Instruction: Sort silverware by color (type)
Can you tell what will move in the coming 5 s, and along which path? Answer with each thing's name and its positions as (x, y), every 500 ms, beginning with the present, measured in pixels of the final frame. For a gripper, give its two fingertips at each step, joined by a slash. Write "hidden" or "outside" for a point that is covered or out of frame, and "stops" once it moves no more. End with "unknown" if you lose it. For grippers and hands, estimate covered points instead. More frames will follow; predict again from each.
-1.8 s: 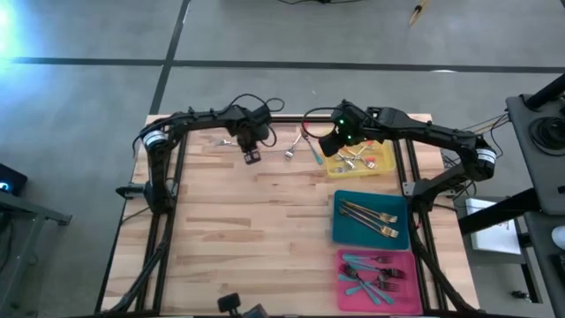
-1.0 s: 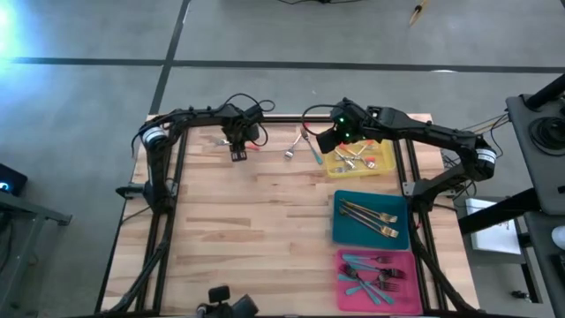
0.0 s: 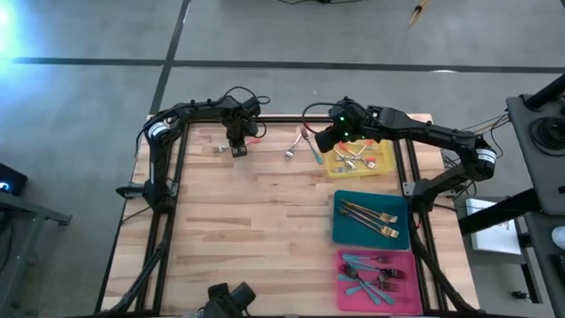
orange-handled fork: (238, 145) (257, 146) (290, 129) (297, 129) (303, 129) (306, 127) (309, 125) (311, 125) (324, 131) (337, 137) (347, 143)
robot's left gripper: (238, 147)/(238, 148) (254, 148)/(254, 148) (293, 125)/(293, 125) (307, 126)/(307, 126) (308, 130)/(308, 130) (315, 122)/(315, 122) (314, 122)/(314, 122) (315, 121)/(315, 121) (311, 124)/(311, 124) (302, 133)/(302, 133) (299, 137)/(299, 137)
robot's right gripper: (324, 133)/(327, 131) (324, 133)/(327, 131) (321, 117)/(325, 115) (319, 109)/(327, 110) (317, 105)/(325, 106) (318, 104)/(325, 105) (319, 104)/(324, 105) (321, 104)/(321, 104) (328, 111)/(328, 111) (345, 130)/(345, 130) (343, 145)/(343, 145)

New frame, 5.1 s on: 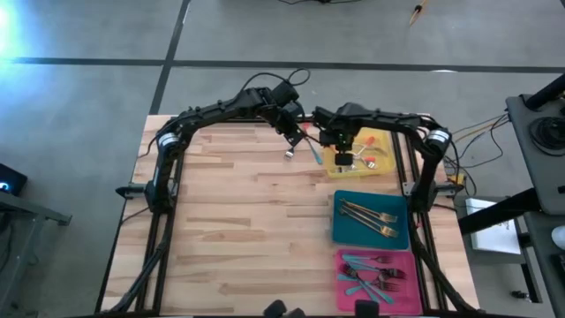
robot's left gripper: (299, 136)/(299, 136) (277, 139)/(277, 139) (254, 130)/(254, 130) (236, 142)/(236, 142) (232, 140)/(232, 140) (228, 130)/(228, 130) (220, 124)/(220, 124) (215, 120)/(215, 120) stops
robot's right gripper: (343, 146)/(343, 146) (339, 147)/(340, 145) (339, 149)/(340, 146) (321, 147)/(325, 145) (304, 133)/(310, 131) (303, 136)/(308, 134) (299, 139)/(305, 138) (304, 146)/(310, 143) (307, 141)/(313, 138) (308, 142)/(314, 139) (309, 146)/(310, 144)

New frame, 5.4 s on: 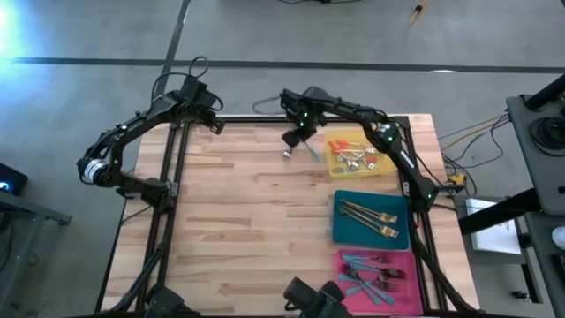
teal-handled fork: (306, 145) (326, 160) (358, 199) (372, 244) hidden hidden (358, 290) stops
robot's left gripper: (215, 118)/(215, 118) (215, 119)/(215, 119) (218, 119)/(218, 119) (223, 123)/(223, 123) (235, 122)/(235, 122) (232, 120)/(232, 120) (225, 122)/(225, 122) (219, 119)/(219, 119) stops
robot's right gripper: (304, 141)/(305, 141) (313, 148)/(313, 148) (354, 195)/(354, 195) (371, 246)/(371, 246) (368, 281)/(368, 280) (366, 286)/(367, 280) (329, 252)/(330, 247) (305, 183)/(307, 179) (292, 143)/(290, 138) (291, 135)/(290, 133) (295, 142)/(293, 139)

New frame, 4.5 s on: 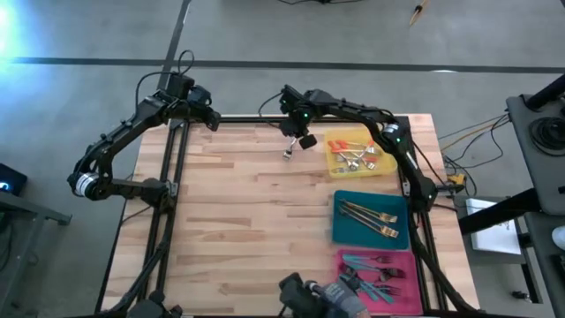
orange-handled fork: (294, 141) (294, 141) (295, 142) (291, 136) (301, 134) (331, 137) (344, 155) (356, 157) (358, 160) stops
robot's left gripper: (220, 115)/(220, 115) (219, 115)/(219, 115) (219, 115)/(219, 115) (219, 115)/(219, 115) (219, 115)/(219, 115) (220, 112)/(220, 112) (222, 103)/(222, 103) stops
robot's right gripper: (291, 135)/(290, 133) (295, 142)/(293, 139) (294, 143)/(293, 141) (291, 142)/(291, 142) (301, 134)/(301, 134) (328, 137)/(328, 137) (341, 152)/(341, 151) (350, 154)/(350, 153) (356, 155)/(358, 151) (353, 148)/(353, 146) (354, 126)/(356, 125)

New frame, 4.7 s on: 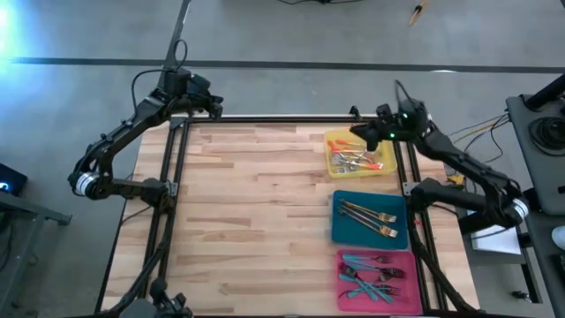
robot's left gripper: (223, 99)/(223, 99) (227, 106)/(227, 106) (229, 102)/(229, 102) (230, 99)/(230, 99) (230, 99)/(230, 99) (231, 93)/(231, 93) (231, 94)/(231, 94) (231, 94)/(231, 94) (243, 109)/(243, 109) (236, 137)/(236, 137) (222, 126)/(222, 126)
robot's right gripper: (350, 130)/(351, 128) (354, 131)/(356, 130) (351, 143)/(353, 142) (353, 151)/(355, 150) (349, 156)/(351, 154) (351, 159)/(353, 157) (359, 157)/(361, 155) stops

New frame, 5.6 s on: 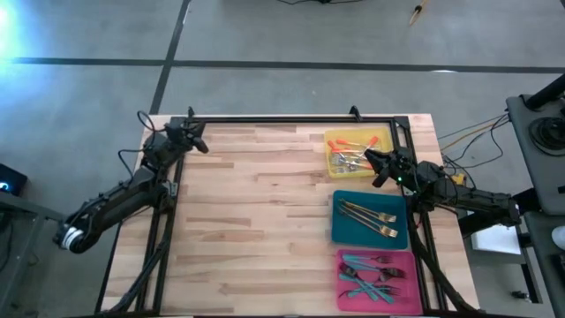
robot's left gripper: (205, 122)/(205, 122) (206, 128)/(206, 128) (200, 126)/(200, 126) (208, 137)/(208, 137) (201, 128)/(201, 128) (199, 130)/(199, 130) (205, 134)/(205, 134) (199, 130)/(199, 130) (191, 123)/(191, 123) stops

